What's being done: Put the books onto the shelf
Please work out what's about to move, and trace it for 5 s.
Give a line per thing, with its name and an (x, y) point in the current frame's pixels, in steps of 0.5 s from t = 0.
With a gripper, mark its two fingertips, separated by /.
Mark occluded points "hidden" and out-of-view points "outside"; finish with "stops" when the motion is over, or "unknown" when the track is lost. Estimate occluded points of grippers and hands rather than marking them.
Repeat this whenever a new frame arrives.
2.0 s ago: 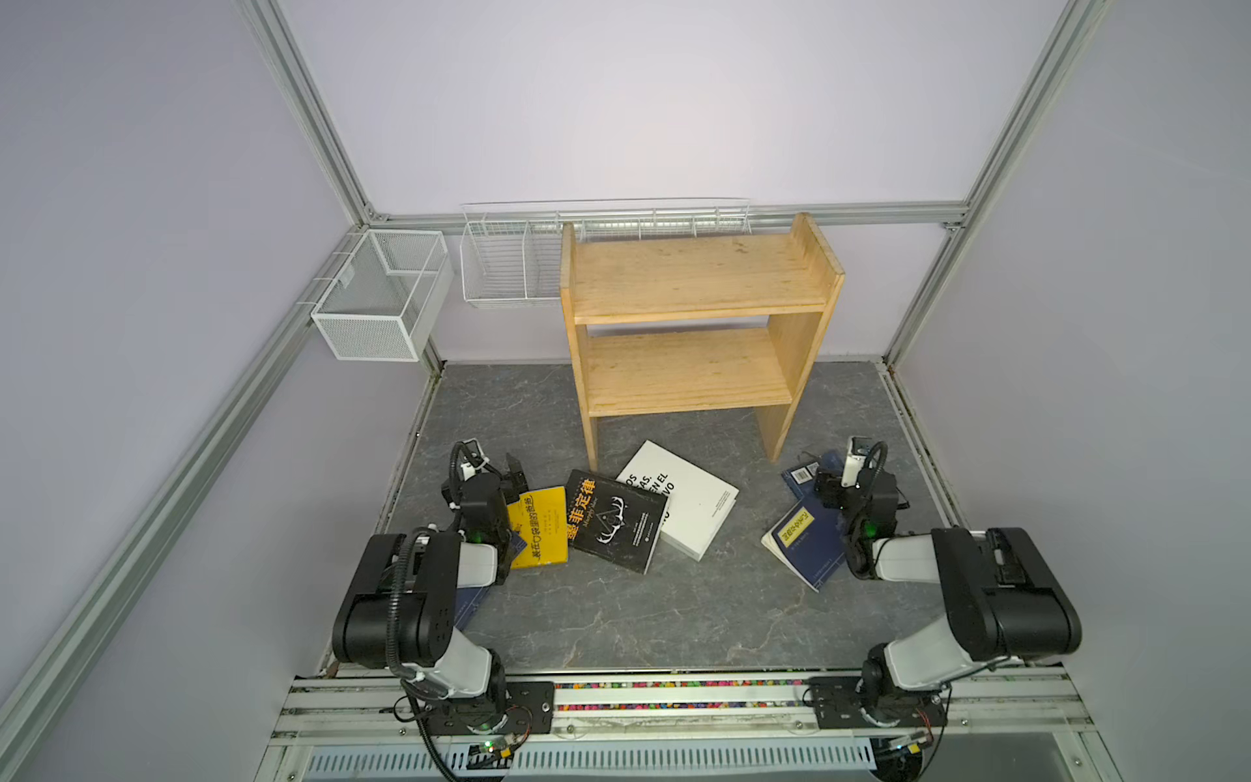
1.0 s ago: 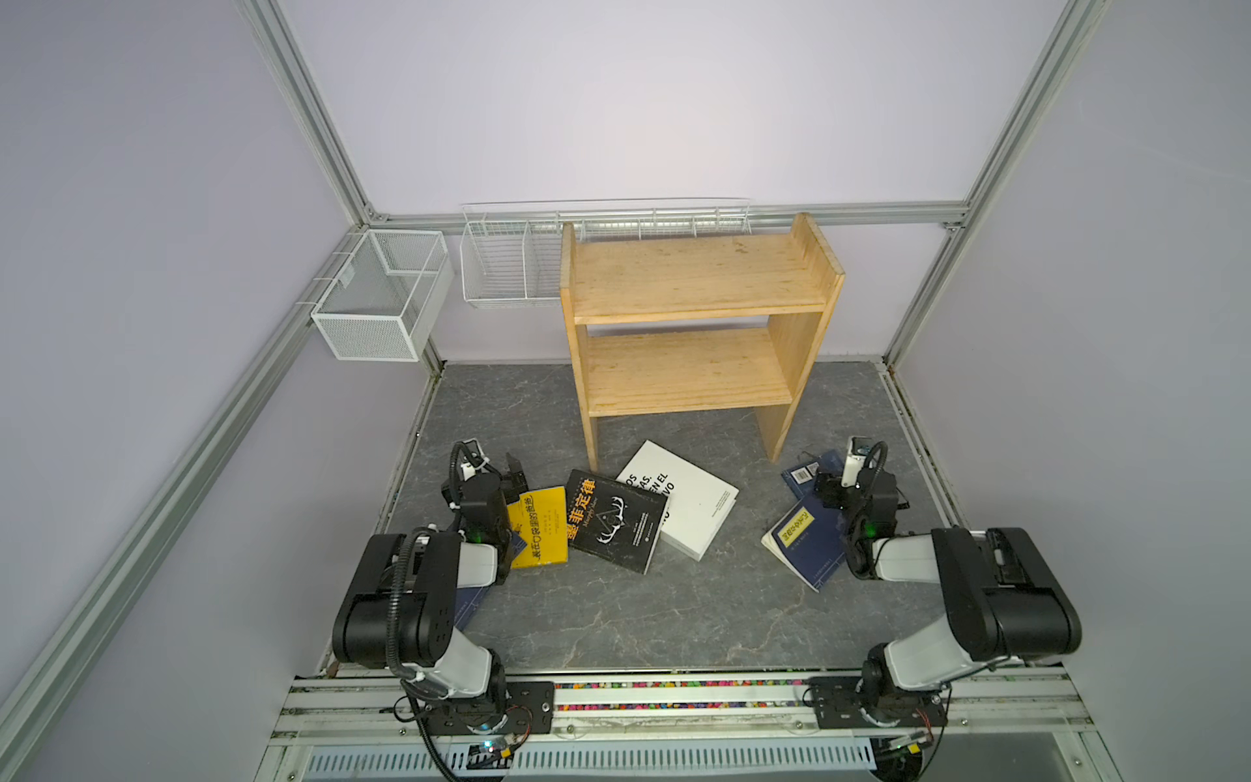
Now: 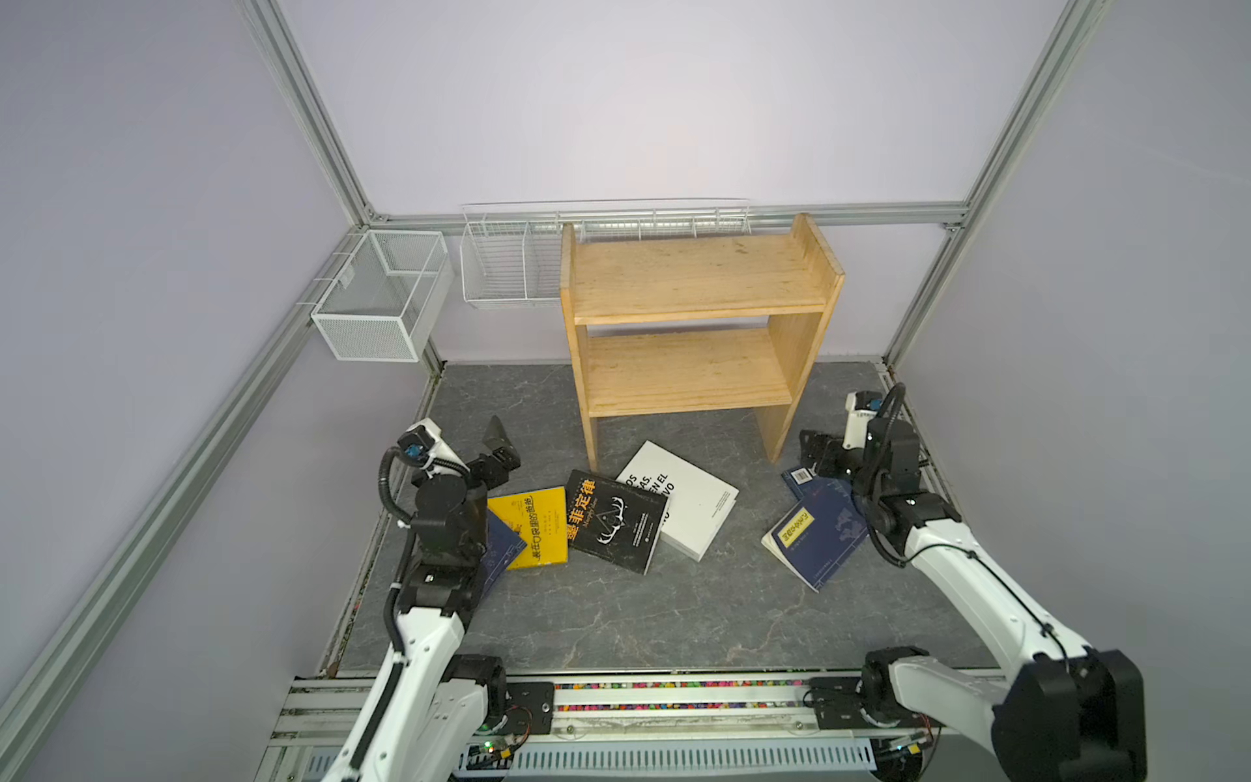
black book with antlers: (616, 520) (616, 520) (616, 520) (616, 520) (616, 519) (617, 517) (620, 516) (633, 502) (700, 434) (714, 375) (713, 334)
left gripper: (495, 414)/(512, 454) (583, 481)/(583, 516) (618, 505)/(611, 533) (618, 500)/(610, 520) (614, 501)/(607, 521) (611, 502)/(604, 523) (608, 502)/(602, 524) (596, 489)/(592, 510) (622, 440)/(612, 469) (638, 425)/(626, 443) (644, 399)/(637, 414)
right gripper: (801, 432)/(801, 459) (725, 499)/(734, 529) (681, 529)/(689, 559) (659, 534)/(657, 561) (654, 533)/(653, 559) (649, 532)/(648, 557) (645, 530)/(645, 553) (669, 516)/(669, 538) (739, 459)/(741, 479) (747, 411)/(752, 425) (745, 369)/(751, 382)

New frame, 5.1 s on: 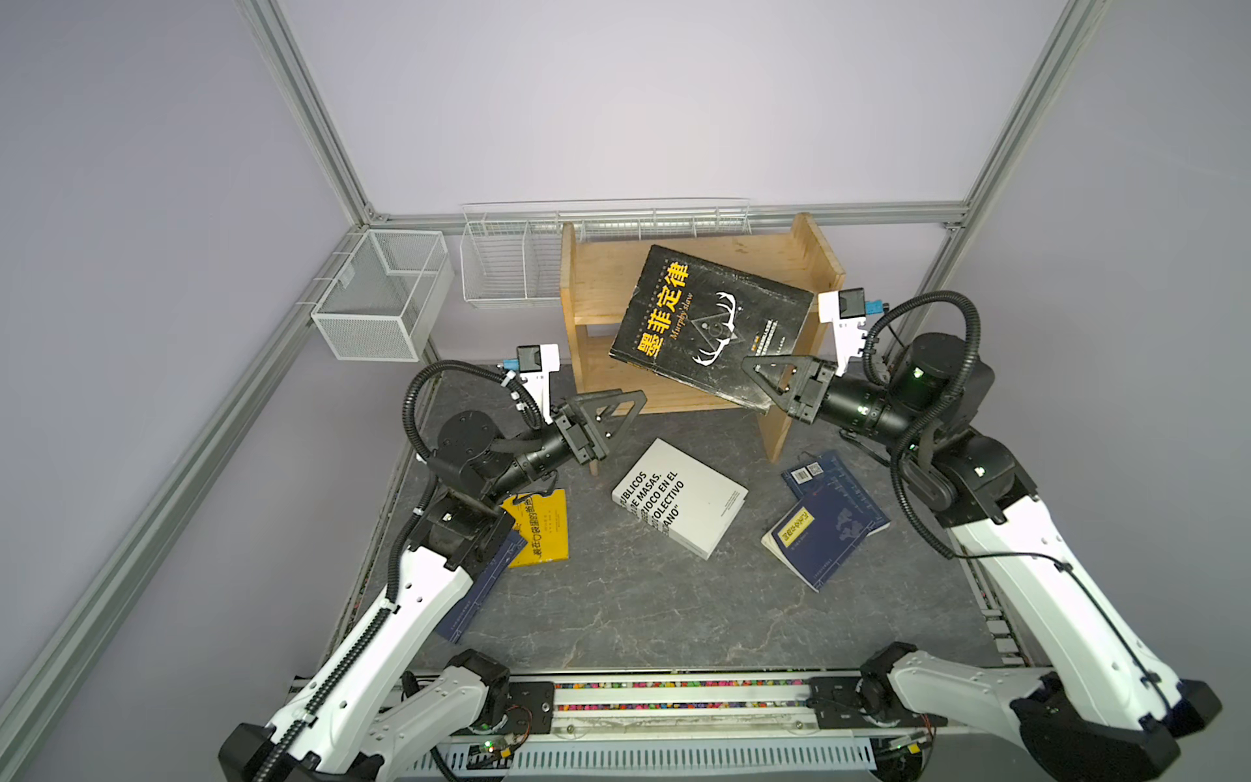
black book with antlers: (711, 326) (700, 319) (696, 326) (693, 361) (686, 388) (668, 387) (656, 378) stops
left gripper: (645, 393)/(639, 409) (651, 362)/(655, 373) (651, 346)/(649, 360) (655, 373)/(652, 389) (656, 404)/(653, 420) (645, 407)/(645, 421) (638, 396)/(642, 412) (637, 384)/(643, 402) (640, 387)/(646, 403) (623, 406)/(627, 425) (599, 429)/(600, 452)
right gripper: (745, 362)/(751, 373) (735, 350)/(741, 362) (731, 358)/(737, 369) (732, 391)/(737, 403) (727, 413)/(731, 425) (709, 389)/(713, 402) (710, 372)/(712, 390) (704, 372)/(705, 391) (692, 376)/(694, 394) stops

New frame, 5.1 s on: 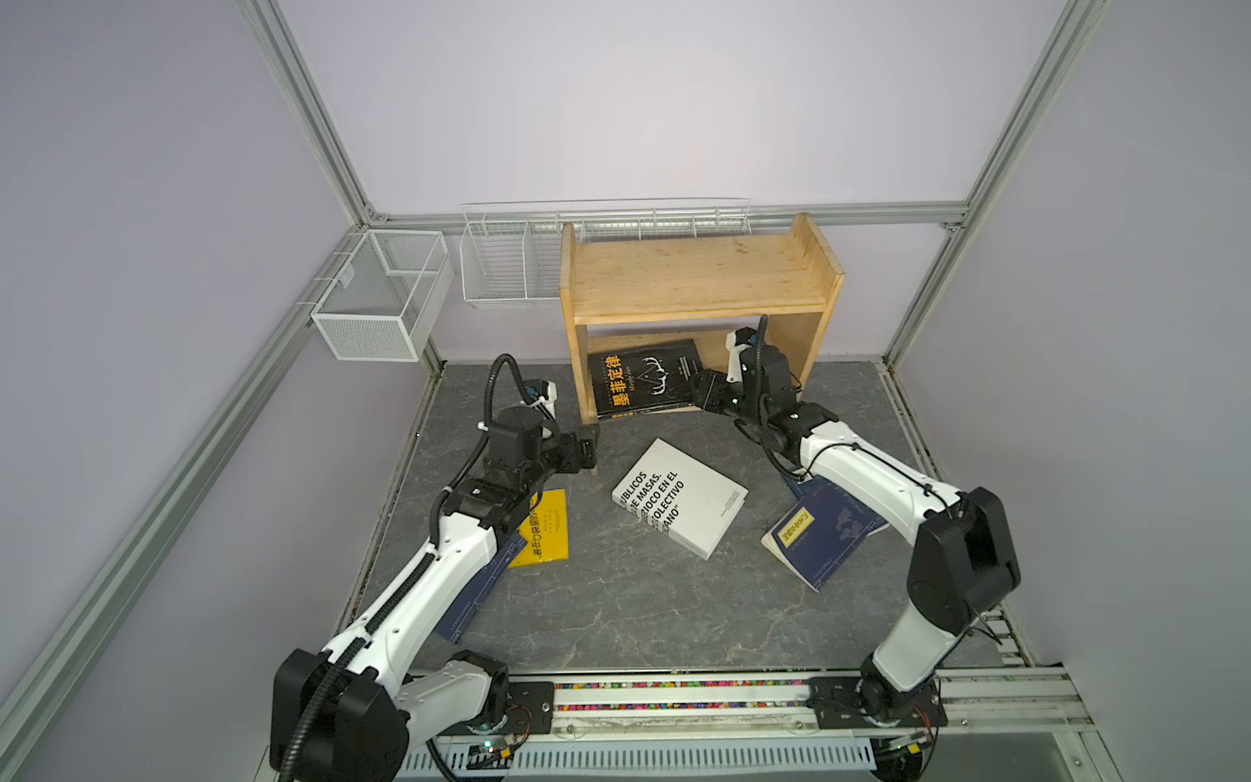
dark blue book: (471, 555) (471, 555) (471, 555) (471, 555) (471, 555) (471, 555) (471, 555) (471, 555) (471, 555) (459, 558) (444, 562)
left gripper: (594, 434)/(594, 457) (597, 425)/(595, 449) (599, 416)/(596, 441) (596, 410)/(594, 438) (595, 413)/(593, 445) (588, 430)/(585, 464) (571, 458)/(567, 484) (555, 487)/(549, 504) (563, 515)/(556, 533) (544, 515)/(537, 533) (516, 503)/(509, 522)
right gripper: (692, 377)/(694, 397) (691, 378)/(693, 398) (689, 379)/(691, 399) (685, 379)/(687, 399) (688, 379)/(690, 400) (691, 399)/(693, 421) (684, 449)/(686, 471) (676, 499)/(678, 522) (607, 505)/(610, 527) (572, 515)/(576, 534) (559, 518)/(563, 537)

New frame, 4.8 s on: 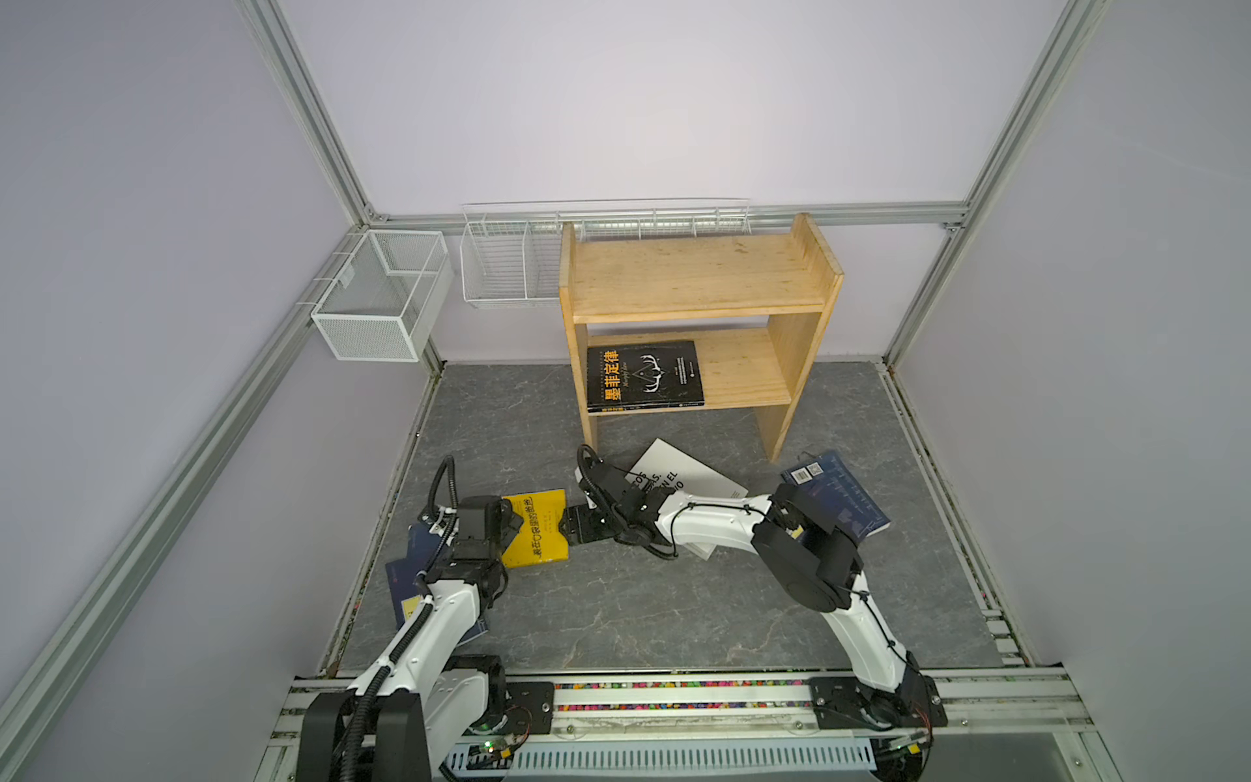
yellow book: (514, 532) (514, 532) (514, 532) (514, 532) (514, 532) (514, 532) (517, 536) (518, 539) (518, 540) (541, 535) (556, 535)
left gripper: (522, 512)/(516, 530) (509, 492)/(501, 514) (508, 475)/(498, 498) (510, 469)/(498, 492) (509, 469)/(497, 491) (512, 466)/(498, 489) (515, 468)/(501, 492) (507, 474)/(492, 498) (500, 478)/(484, 502) (526, 472)/(510, 495) (511, 493)/(499, 515)

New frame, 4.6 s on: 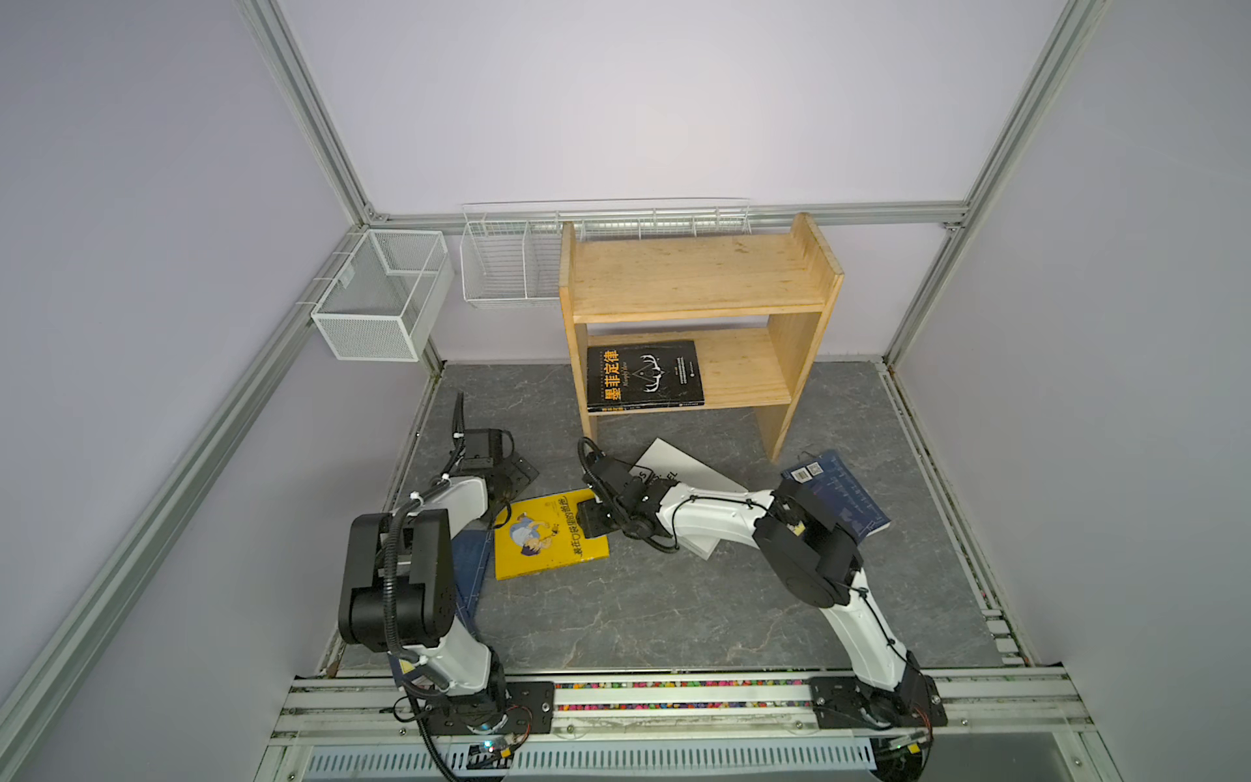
blue book with yellow label: (426, 612) (426, 612) (426, 612) (426, 612) (426, 612) (426, 612) (431, 594) (442, 565) stops
dark blue book: (451, 575) (451, 575) (451, 575) (451, 575) (451, 575) (451, 575) (452, 572) (460, 548) stops
left gripper: (536, 469)/(520, 493) (502, 502)/(492, 523) (478, 526)/(471, 545) (490, 508)/(480, 531) (482, 490)/(469, 517) (407, 557)/(399, 579) (419, 548)/(412, 570) (440, 481)/(427, 506) (533, 488)/(519, 510) (552, 507)/(537, 522) (554, 504)/(539, 521)
right gripper: (577, 512)/(584, 532) (584, 512)/(591, 532) (591, 512)/(597, 532) (596, 512)/(601, 532) (601, 512)/(606, 531) (598, 510)/(604, 530) (598, 510)/(604, 530) (598, 510)/(604, 530) (603, 513)/(609, 533) (604, 514)/(610, 534) (612, 522)/(618, 537)

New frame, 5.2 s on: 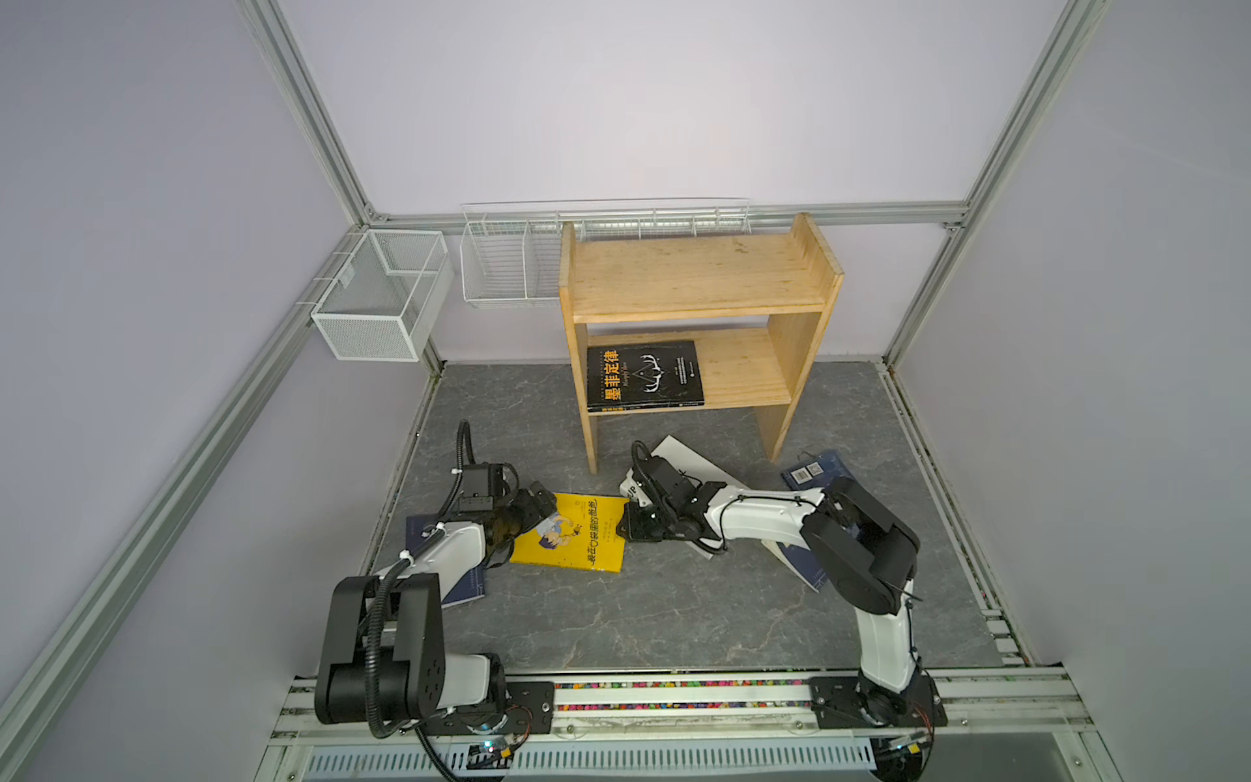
yellow book: (571, 532) (572, 523) (569, 513) (573, 494) (575, 483) (578, 486) (580, 490) (577, 439) (572, 373) (584, 324) (622, 299)
left gripper: (555, 502)/(540, 520) (556, 504)/(541, 520) (551, 496)/(538, 513) (549, 509)/(541, 528) (555, 499)/(547, 525) (557, 483)/(549, 508) (557, 482)/(549, 501) (550, 431)/(543, 448) (541, 366)/(536, 382) (550, 317)/(547, 333) (586, 293)/(584, 309)
right gripper: (616, 524)/(622, 538) (613, 516)/(619, 531) (609, 505)/(615, 520) (610, 489)/(616, 501) (609, 479)/(615, 491) (609, 484)/(615, 495) (615, 491)/(622, 504) (630, 463)/(633, 478) (648, 425)/(646, 443) (655, 398)/(651, 414) (647, 385)/(647, 395)

